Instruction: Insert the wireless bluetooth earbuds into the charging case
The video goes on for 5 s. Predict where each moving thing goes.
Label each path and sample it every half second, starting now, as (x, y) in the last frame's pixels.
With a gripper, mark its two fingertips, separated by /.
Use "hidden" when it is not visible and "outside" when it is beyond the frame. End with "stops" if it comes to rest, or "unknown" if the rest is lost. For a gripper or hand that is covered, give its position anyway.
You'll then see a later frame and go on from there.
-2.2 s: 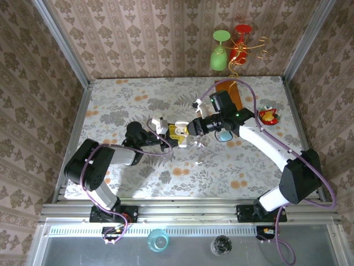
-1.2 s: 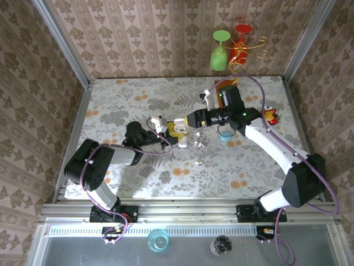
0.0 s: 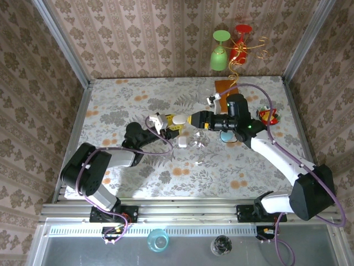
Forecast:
white oval charging case: (180, 119) (183, 119) (182, 116) (213, 119) (231, 149) (233, 149) (233, 149) (233, 149) (233, 149) hidden hidden
white rectangular charging case: (183, 142) (183, 142) (183, 142) (183, 142) hidden hidden hidden (182, 142) (181, 141) (181, 135) (180, 130)
robot's left gripper: (179, 119)/(182, 125) (182, 117)/(186, 123) (181, 114)/(187, 123) (177, 117)/(192, 131) (174, 131)/(191, 140) (176, 133)/(194, 138) (171, 140)/(187, 141) (178, 140)/(187, 140) (177, 138)/(184, 137) (179, 129)/(184, 124) (179, 128)/(183, 123)
robot's right gripper: (188, 120)/(196, 122) (183, 113)/(186, 119) (187, 114)/(187, 116) (221, 118)/(223, 121) (235, 145)/(237, 148) (236, 136)/(245, 144) (238, 132)/(247, 139) (237, 133)/(246, 140) (219, 132)/(230, 133) (191, 135)/(202, 131) (182, 127)/(191, 124)

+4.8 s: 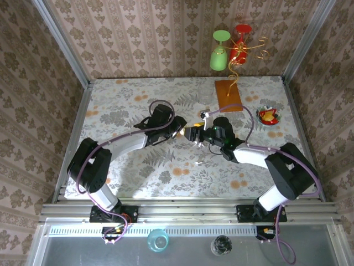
white rectangular charging case: (181, 131) (179, 130) (179, 129) (183, 127) (188, 125) (189, 129) (187, 137) (186, 138) (183, 134) (182, 134) (180, 133)
robot's left gripper: (180, 129)/(185, 123) (177, 127)/(181, 121) (176, 127)/(180, 121) (168, 126)/(179, 115) (163, 116)/(176, 127) (183, 134)/(187, 150) (187, 138)/(188, 147) (188, 141)/(189, 144) (188, 139)/(188, 142) (181, 138)/(182, 141) (181, 136)/(182, 139)
robot's right gripper: (184, 128)/(194, 125) (181, 127)/(188, 125) (180, 126)/(182, 125) (186, 124)/(188, 123) (196, 122)/(198, 120) (193, 133)/(193, 130) (192, 139)/(192, 136) (191, 139)/(191, 137) (192, 123)/(197, 114) (201, 111)/(210, 109) (201, 128)/(206, 130)

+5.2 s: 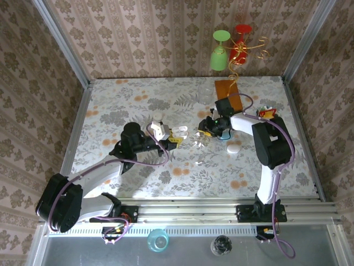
white earbud: (197, 134) (197, 134) (197, 135) (197, 132) (198, 128) (199, 124) hidden hidden hidden hidden (188, 135)
robot's right gripper: (199, 130)/(204, 132) (197, 130)/(201, 132) (196, 132)/(199, 134) (195, 133)/(199, 134) (196, 134)/(199, 135) (201, 121)/(204, 121) (194, 119)/(196, 117) (185, 129)/(187, 126) (182, 133)/(183, 130) (184, 133)/(189, 125) (206, 124)/(213, 123)

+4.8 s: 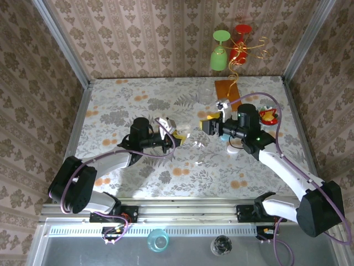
white earbud: (201, 145) (201, 145) (201, 145) (200, 146) (200, 147) (200, 147) (196, 137) (192, 128) (188, 133) (186, 136) (184, 137)
robot's right gripper: (200, 121)/(207, 117) (202, 134)/(210, 135) (196, 140)/(201, 140) (197, 144)/(202, 144) (199, 146)/(203, 146) (201, 148)/(204, 148) (202, 131)/(204, 130) (191, 130)/(193, 127) (189, 134)/(190, 132) (187, 139)/(189, 133) (189, 132)/(197, 121)

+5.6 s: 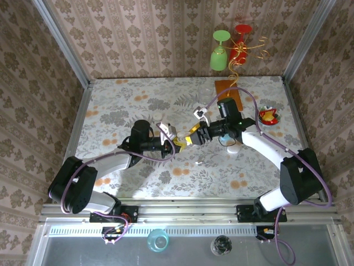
white rectangular charging case: (182, 138) (184, 137) (185, 137) (187, 136) (195, 131) (204, 130) (209, 133) stops
robot's left gripper: (185, 142)/(185, 145) (185, 141)/(186, 144) (185, 139)/(186, 142) (187, 140)/(187, 143) (180, 128)/(184, 141) (159, 119)/(174, 128) (149, 121)/(166, 126) (146, 120)/(163, 124) (149, 116)/(162, 118) (153, 116)/(162, 117) (154, 117)/(162, 118)
robot's right gripper: (186, 138)/(189, 133) (188, 140)/(190, 134) (189, 142)/(192, 133) (187, 139)/(188, 135) (190, 132)/(192, 130) (206, 128)/(209, 128) (209, 129)/(216, 130) (209, 122)/(219, 123) stops

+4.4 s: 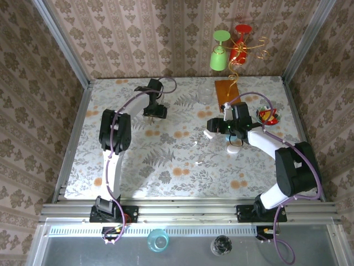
small round white charging case: hidden hidden hidden hidden hidden (163, 114) (165, 113) (170, 112) (175, 111) (183, 124) (184, 132)
robot's left gripper: (152, 115)/(162, 117) (154, 117)/(162, 118) (155, 113)/(163, 112) (160, 117)/(164, 111) (164, 111)/(166, 104) (165, 109)/(166, 103) (164, 110)/(166, 103) (164, 112)/(167, 99) (153, 103)/(165, 101) (167, 117)/(176, 132) (182, 129)/(184, 140)
robot's right gripper: (208, 124)/(218, 125) (207, 124)/(218, 125) (196, 123)/(206, 120) (178, 124)/(187, 120) (164, 119)/(171, 114) (164, 112)/(168, 110) (164, 110)/(166, 109) (164, 112)/(165, 111) (176, 114)/(177, 113) (187, 127)/(187, 125) (189, 138)/(189, 135)

